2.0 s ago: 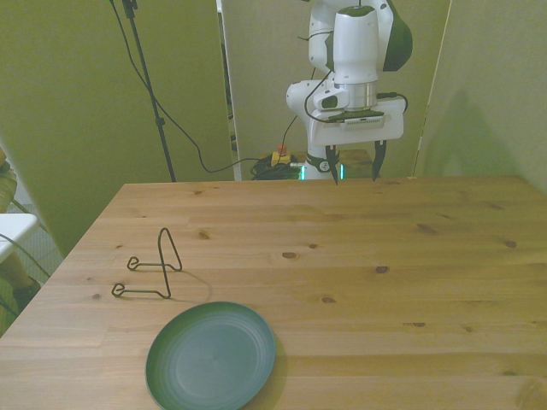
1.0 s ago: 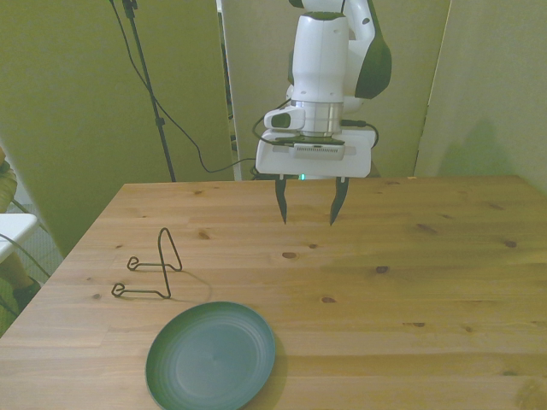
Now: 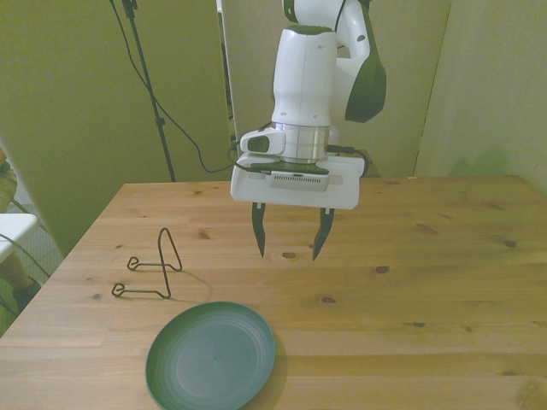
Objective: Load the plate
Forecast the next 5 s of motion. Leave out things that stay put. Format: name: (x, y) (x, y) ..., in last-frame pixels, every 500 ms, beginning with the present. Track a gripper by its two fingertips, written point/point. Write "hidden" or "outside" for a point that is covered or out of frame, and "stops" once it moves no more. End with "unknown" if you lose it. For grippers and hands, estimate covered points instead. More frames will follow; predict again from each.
green plate: (211, 358) (211, 358) (211, 358) (211, 358) (211, 358) (211, 358) (211, 358) (211, 358) (208, 358) (200, 356) (194, 353)
robot gripper: (262, 257)/(313, 261) (249, 305)/(305, 310) (249, 342)/(306, 347) (255, 354)/(312, 359) (256, 359)/(312, 364) (245, 358)/(302, 365) (237, 355)/(292, 364) (242, 355)/(288, 363) (251, 356)/(276, 360) (252, 357)/(262, 358) (249, 356)/(255, 356)

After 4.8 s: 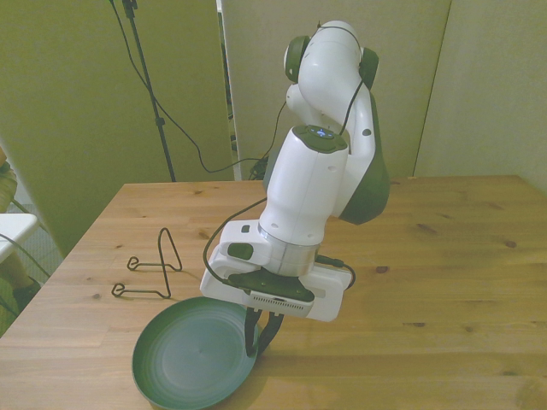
green plate: (197, 354) (191, 352) (189, 344) (200, 312) (212, 292) (229, 290) (231, 269) (203, 220) (187, 201) (158, 193) (129, 194)
robot gripper: (249, 356)/(256, 357) (250, 354)/(253, 355) (253, 331)/(257, 332) (267, 280)/(273, 283) (269, 242)/(279, 247) (269, 225)/(281, 229) (261, 199)/(274, 203) (229, 147)/(243, 153) (210, 134)/(222, 141) (175, 135)/(186, 141) (141, 141)/(150, 146)

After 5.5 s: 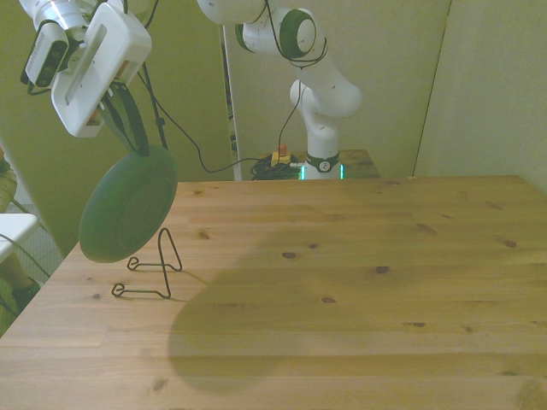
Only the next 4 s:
green plate: (128, 204) (131, 210) (132, 218) (133, 225) (132, 231) (136, 233) (139, 236) (138, 242) (138, 247)
robot gripper: (135, 152)/(144, 156) (135, 163)/(144, 166) (133, 173)/(142, 177) (132, 183)/(141, 186) (132, 193)/(140, 196) (137, 194)/(146, 197) (142, 197)/(150, 199) (141, 204)/(150, 205) (140, 211)/(150, 212)

